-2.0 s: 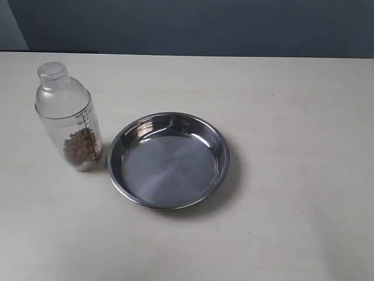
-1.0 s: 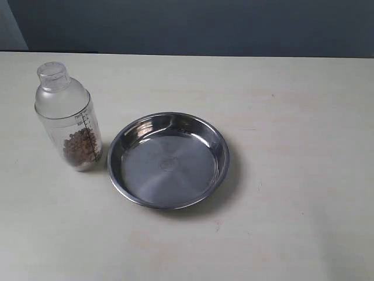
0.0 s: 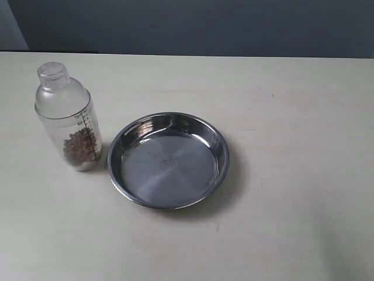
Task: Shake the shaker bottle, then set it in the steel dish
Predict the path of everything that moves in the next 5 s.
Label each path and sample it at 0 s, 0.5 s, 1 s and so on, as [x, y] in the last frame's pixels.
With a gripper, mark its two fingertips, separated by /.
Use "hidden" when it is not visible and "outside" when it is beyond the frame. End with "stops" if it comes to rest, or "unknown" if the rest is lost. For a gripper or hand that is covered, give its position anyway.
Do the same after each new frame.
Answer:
clear plastic shaker bottle: [69, 116] [69, 116] [69, 116] [69, 116] [69, 116] [69, 116] [67, 114] [70, 114] [88, 100] [112, 75] [136, 50]
robot's left gripper: outside [10, 45]/[10, 45] [23, 46]/[24, 46] [7, 32]/[66, 48] [39, 69]/[90, 79] [50, 104]/[97, 113] [56, 109]/[97, 117] [63, 109]/[101, 119] [39, 85]/[80, 86] [121, 32]/[162, 47] [134, 41]/[179, 57]

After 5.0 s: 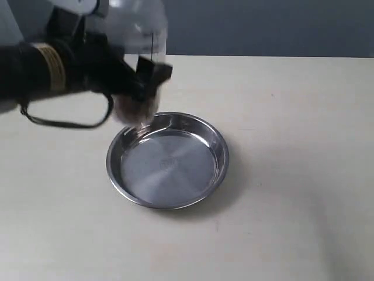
clear plastic shaker bottle: [136, 50] [140, 65] [144, 81] [149, 69] [154, 52] [157, 67] [157, 48] [156, 98] [153, 76] [165, 87] [173, 90]
robot's left gripper: [134, 41]/[179, 57] [144, 46]/[189, 59] [146, 15]/[194, 24] [155, 101]/[196, 121] [157, 49]/[203, 62] [159, 41]/[206, 54] [158, 99]/[197, 115] [155, 50]/[200, 68] [124, 23]/[172, 33] [152, 77]/[194, 95] [171, 33]/[218, 52]

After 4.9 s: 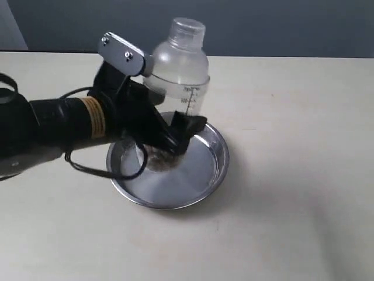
clear plastic shaker bottle: [174, 95] [167, 69] [160, 18] [160, 93] [168, 75] [168, 87] [170, 36] [167, 57] [162, 101] [162, 56] [165, 56]
robot's left gripper: [173, 86]/[213, 109] [166, 53]/[211, 67] outside [158, 79]/[201, 98] outside [172, 69]/[216, 81] [162, 86]/[205, 103] [166, 19]/[217, 31] [166, 39]/[214, 50] [154, 86]/[196, 100] [154, 91]/[197, 104]

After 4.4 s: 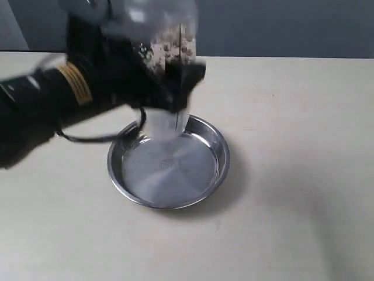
clear plastic shaker bottle: [162, 56] [165, 56] [167, 56] [167, 57] [156, 59] [149, 14] [151, 79] [145, 88] [137, 75] [134, 59] [139, 37]
robot's left gripper: [160, 49]/[207, 63] [152, 105]/[193, 114] [167, 26]/[216, 40] [159, 76]/[201, 95] outside [149, 74]/[191, 85] [151, 48]/[194, 56] [147, 118]/[185, 132] [100, 72]/[141, 67] [116, 22]/[161, 27] [139, 47]/[181, 53]

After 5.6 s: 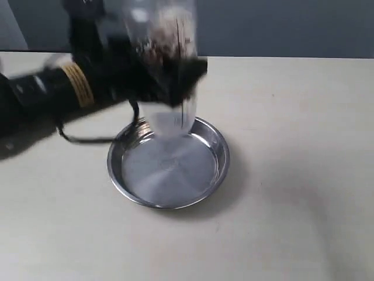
clear plastic shaker bottle: [164, 54] [172, 85] [175, 109] [174, 121] stops
robot's left gripper: [168, 55]/[208, 65] [171, 78]/[208, 99] [171, 101]/[205, 120] [169, 110]/[202, 128] [169, 107]/[208, 130] [167, 75]/[211, 100] [137, 4]/[190, 27] outside outside outside outside

